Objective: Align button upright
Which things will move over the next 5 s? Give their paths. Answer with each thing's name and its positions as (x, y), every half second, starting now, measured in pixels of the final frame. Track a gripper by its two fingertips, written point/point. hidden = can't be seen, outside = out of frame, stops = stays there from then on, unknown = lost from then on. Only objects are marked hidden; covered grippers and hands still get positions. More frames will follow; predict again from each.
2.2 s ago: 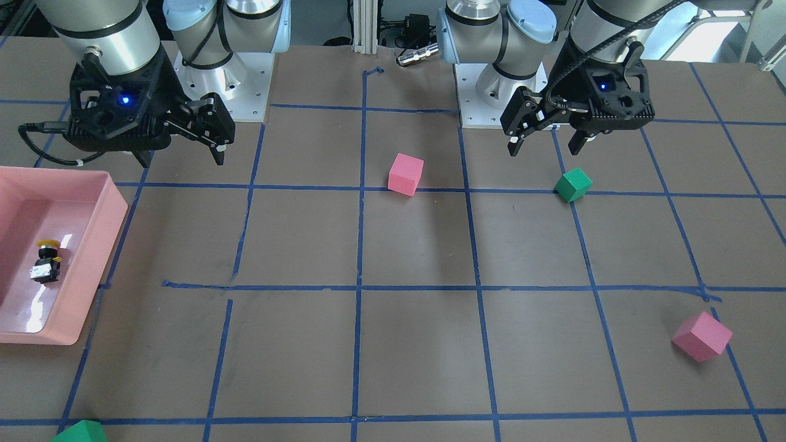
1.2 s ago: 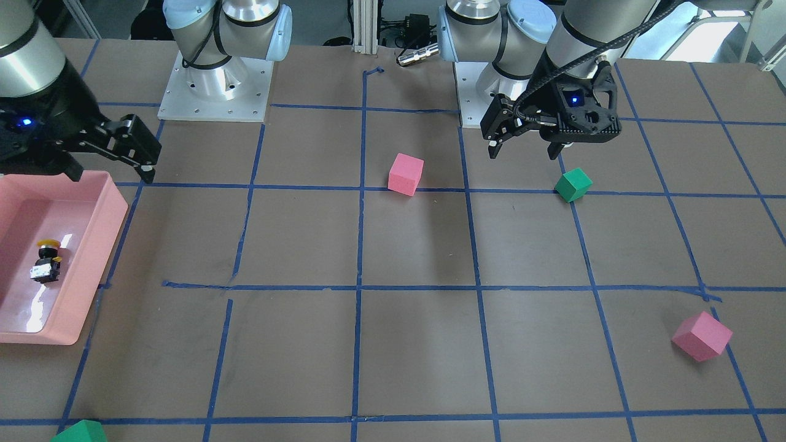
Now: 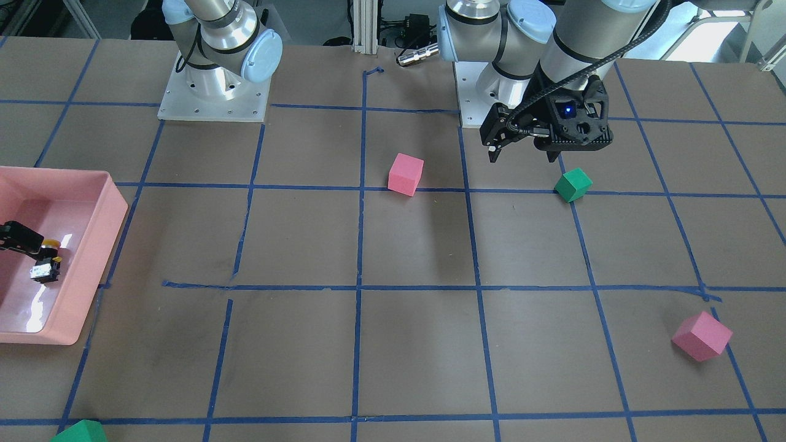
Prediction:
robot's right gripper: (50, 256)/(1, 253) (54, 261)/(6, 258) (55, 263)/(7, 259) (57, 262)/(10, 261) (61, 261)/(14, 265) (62, 268)/(14, 274) (66, 269)/(20, 276) (73, 265)/(27, 273) (73, 261)/(28, 269) (76, 260)/(34, 268) (69, 262)/(49, 266)

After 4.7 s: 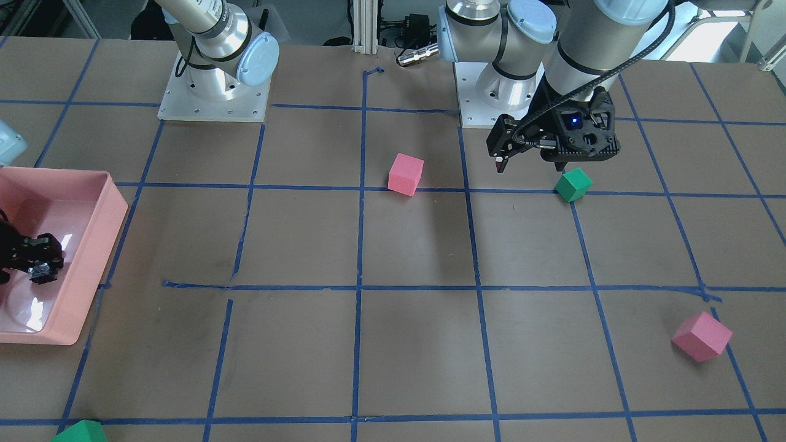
yellow-capped black push button: (47, 262) (44, 260) (13, 247) hidden hidden hidden hidden hidden hidden (371, 290) (371, 290)
robot's right gripper: (72, 261)/(43, 267) (67, 262)/(47, 265) (42, 253)/(19, 257) (42, 255)/(16, 258) (186, 265)/(161, 266) (326, 283)/(304, 280) (376, 282)/(357, 278) (385, 287)/(366, 284) (388, 287)/(362, 283) (377, 273)/(331, 269) (256, 225)/(202, 223)

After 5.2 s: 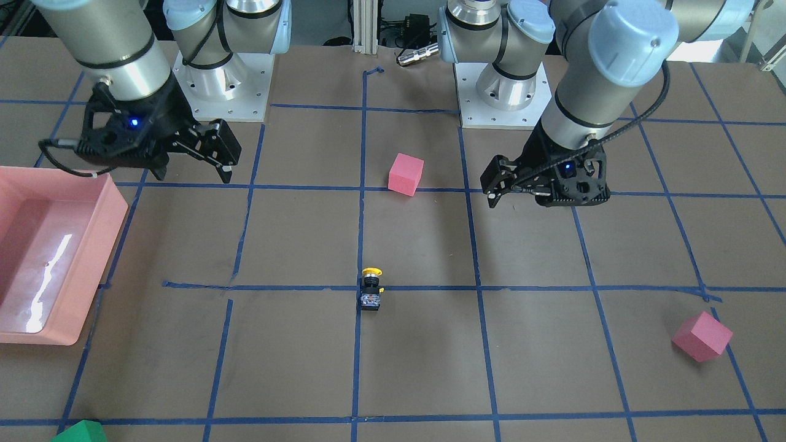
yellow-capped black push button: (371, 290) (371, 290) (371, 290) (371, 290) (371, 290) (371, 290) (370, 287) (369, 281) (359, 272) (359, 266) (360, 262)
robot's left gripper: (541, 203)/(490, 205) (486, 236)/(437, 237) (444, 254)/(398, 253) (416, 266)/(372, 263) (402, 276)/(360, 272) (389, 279)/(358, 276) (375, 276)/(358, 275) (374, 265)/(359, 268) (355, 257)/(344, 267) (352, 255)/(345, 268) (357, 250)/(353, 264)
robot's right gripper: (229, 183)/(170, 181) (244, 156)/(181, 156) (246, 162)/(183, 162) stops

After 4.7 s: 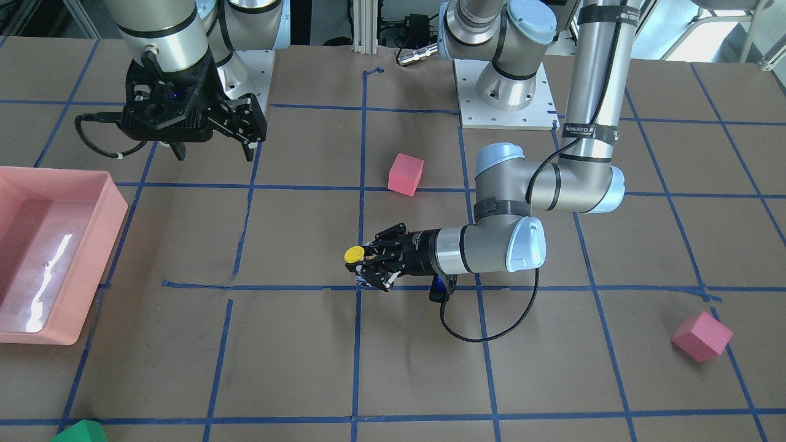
robot's left gripper: (354, 252)/(348, 266) (357, 249)/(353, 263) (355, 245)/(351, 259) (355, 247)/(351, 261) (364, 247)/(359, 271) (371, 242)/(364, 280) (412, 261)/(406, 304) (461, 266)/(447, 304) (547, 254)/(505, 270) (592, 202)/(536, 205) (611, 174)/(549, 174)

